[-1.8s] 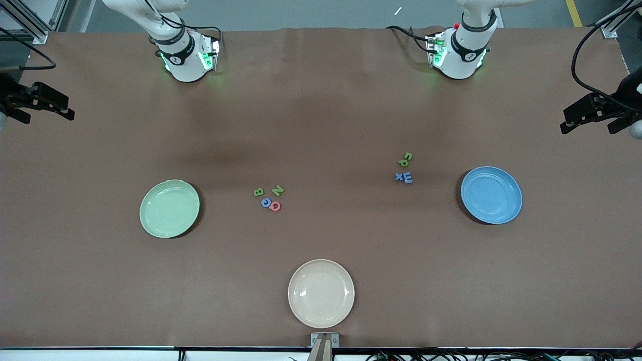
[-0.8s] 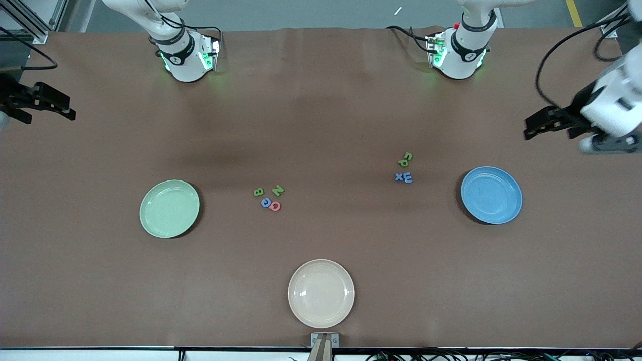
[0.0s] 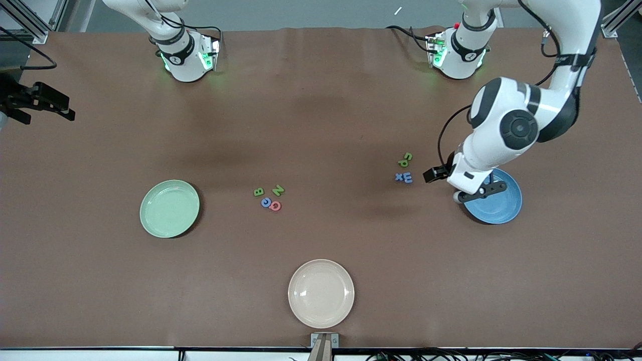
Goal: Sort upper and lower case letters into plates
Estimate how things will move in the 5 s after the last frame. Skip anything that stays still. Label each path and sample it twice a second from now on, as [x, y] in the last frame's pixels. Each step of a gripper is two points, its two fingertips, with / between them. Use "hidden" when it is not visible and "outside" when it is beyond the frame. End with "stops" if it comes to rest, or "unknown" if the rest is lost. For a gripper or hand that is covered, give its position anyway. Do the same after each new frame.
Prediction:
robot's left gripper: [429, 180]/[456, 172] [407, 190]/[432, 179] [403, 193]/[424, 184] [404, 186]/[426, 178] [402, 182]/[421, 176] [405, 179]/[415, 176] [408, 180]/[416, 177] [435, 190]/[443, 187] [474, 184]/[483, 183] [487, 186]/[496, 185] [494, 190]/[503, 190]
robot's right gripper: [33, 121]/[73, 117] [36, 130]/[76, 127] [51, 162]/[87, 161] [52, 170]/[86, 170] [68, 170]/[97, 180] [108, 169]/[127, 192] [164, 168]/[177, 194] [203, 169]/[210, 196] [239, 175]/[244, 197] [243, 178]/[247, 196] [250, 184]/[253, 202]

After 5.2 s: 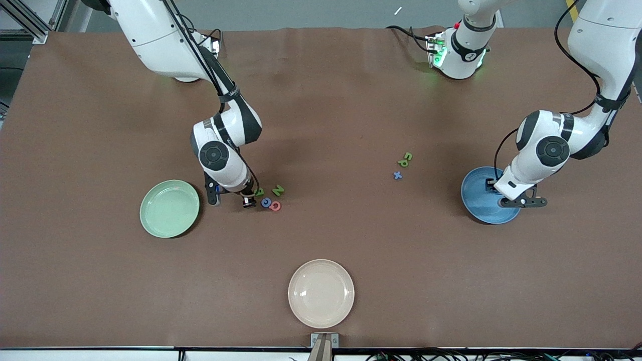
green letter B: [259, 192] hidden hidden [234, 197] [198, 200] [181, 201] [182, 199] [183, 199] [183, 199] [184, 199] hidden
robot's left gripper: [494, 191]/[503, 191] [492, 193]/[507, 193] [465, 192]/[491, 193] [418, 188]/[446, 186] [387, 183]/[413, 178] [382, 182]/[406, 177] [384, 179]/[403, 175] [385, 178]/[403, 174] [392, 177]/[400, 175] [405, 187]/[413, 185] [446, 197]/[453, 196]
robot's right gripper: [251, 185]/[254, 202] [259, 182]/[262, 196] [258, 187]/[260, 194] [240, 196]/[242, 203] [194, 198]/[196, 205] [182, 195]/[185, 202] [182, 194]/[185, 200] [182, 195]/[185, 202] [177, 191]/[184, 206] [191, 188]/[200, 214] [229, 195]/[233, 221]

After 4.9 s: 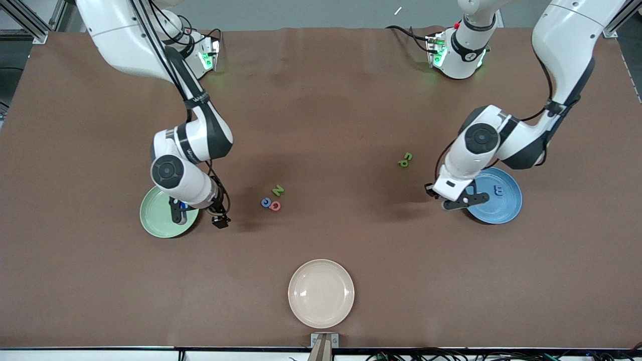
blue letter G: [266, 203] [266, 203] [266, 203] [266, 203] hidden hidden [264, 204] [221, 207] [195, 209] [184, 209] [184, 211]
robot's left gripper: [438, 197]/[445, 195] [477, 194]/[485, 193] [480, 186]/[488, 185] [483, 182]/[490, 182] [482, 182]/[490, 181] [467, 185]/[493, 185] [434, 183]/[462, 185] [392, 170]/[418, 170] [387, 167]/[411, 167] [391, 164]/[412, 165] [394, 164]/[410, 164]
robot's right gripper: [224, 194]/[229, 220] [249, 198]/[251, 223] [258, 200]/[260, 220] [265, 198]/[267, 215] [267, 196]/[269, 212] [267, 198]/[268, 210] [263, 201]/[264, 210] [223, 203]/[226, 213] [189, 201]/[193, 210] [180, 204]/[184, 213] [181, 207]/[184, 215]

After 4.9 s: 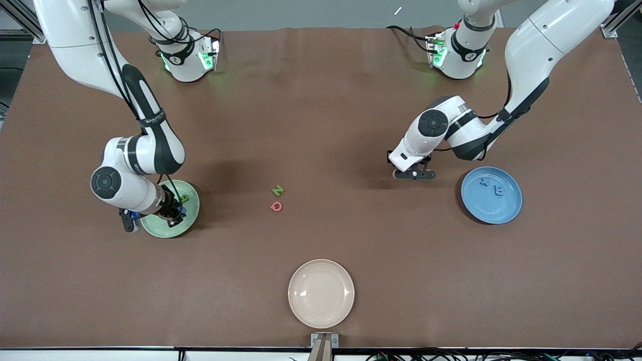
green letter p: hidden hidden hidden hidden [441, 192] [465, 194] [480, 195] stops
robot's left gripper: [394, 164]/[411, 164] [394, 163]/[407, 164] [396, 164]/[405, 164] [409, 183]/[419, 182] [440, 196]/[450, 195] [465, 198]/[475, 199] [475, 195]/[485, 195] [475, 193]/[485, 193] [475, 193]/[485, 194] [475, 193]/[488, 195] [477, 195]/[498, 197]
robot's right gripper: [180, 207]/[183, 216] [185, 205]/[188, 214] [181, 195]/[189, 215] [190, 190]/[200, 216] [236, 194]/[243, 219] [253, 196]/[257, 221] [263, 196]/[266, 221] [272, 198]/[274, 223] [275, 202]/[277, 224] [278, 204]/[280, 222] [278, 209]/[279, 218]

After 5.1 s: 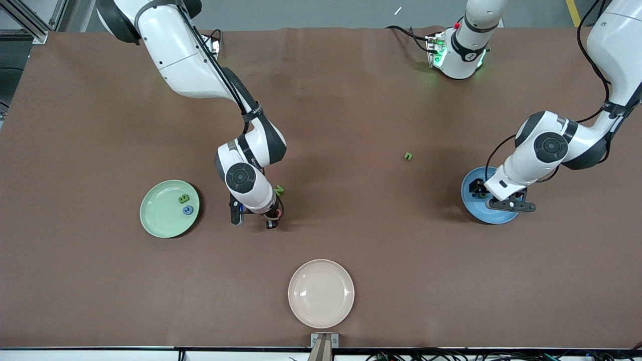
red letter Q: [277, 210] [230, 212] [187, 204] [171, 198] [170, 196] [170, 196] hidden hidden [170, 196] stops
robot's left gripper: [474, 195]/[500, 198] [450, 183]/[478, 190] [405, 167]/[430, 175] [399, 158]/[419, 166] [400, 155]/[414, 161] [403, 156]/[413, 159] [403, 156]/[410, 158] [408, 173]/[416, 174] [444, 196]/[452, 197] [477, 199]/[485, 200] [493, 198]/[501, 200]
robot's right gripper: [277, 210]/[277, 219] [234, 209]/[237, 219] [184, 197]/[189, 206] [163, 192]/[168, 200] [165, 191]/[170, 199] [167, 191]/[172, 199] [162, 186]/[174, 205] [206, 184]/[218, 208] [244, 186]/[252, 211] [253, 185]/[272, 202] [265, 184]/[284, 200]

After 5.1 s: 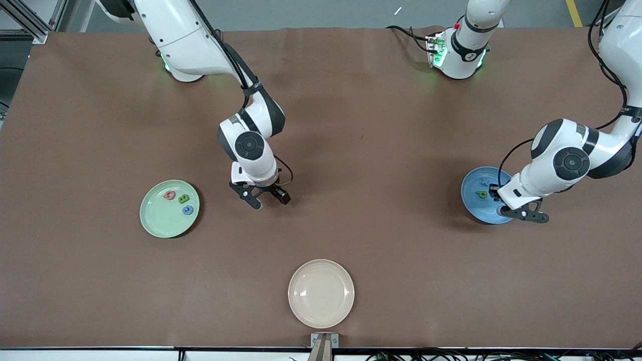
green letter N: [278, 190] [278, 190] [278, 190] [269, 192] [226, 205] [184, 209] [176, 210] [171, 210] stops
robot's left gripper: [496, 199]/[504, 201] [495, 204]/[502, 206] [494, 208]/[502, 210] [493, 209]/[501, 211] [491, 210]/[505, 213] [490, 212]/[518, 218] [492, 213]/[520, 218] [489, 214]/[517, 217] [474, 212]/[501, 215] [467, 212]/[496, 214] [491, 198]/[523, 200]
robot's right gripper: [266, 185]/[284, 201] [269, 185]/[285, 200] [273, 185]/[286, 197] [272, 190]/[279, 197] [228, 200]/[234, 207] [182, 200]/[189, 207] [159, 207]/[165, 213] [166, 207]/[173, 213] [163, 205]/[175, 216] [141, 194]/[166, 207] [103, 176]/[134, 180]

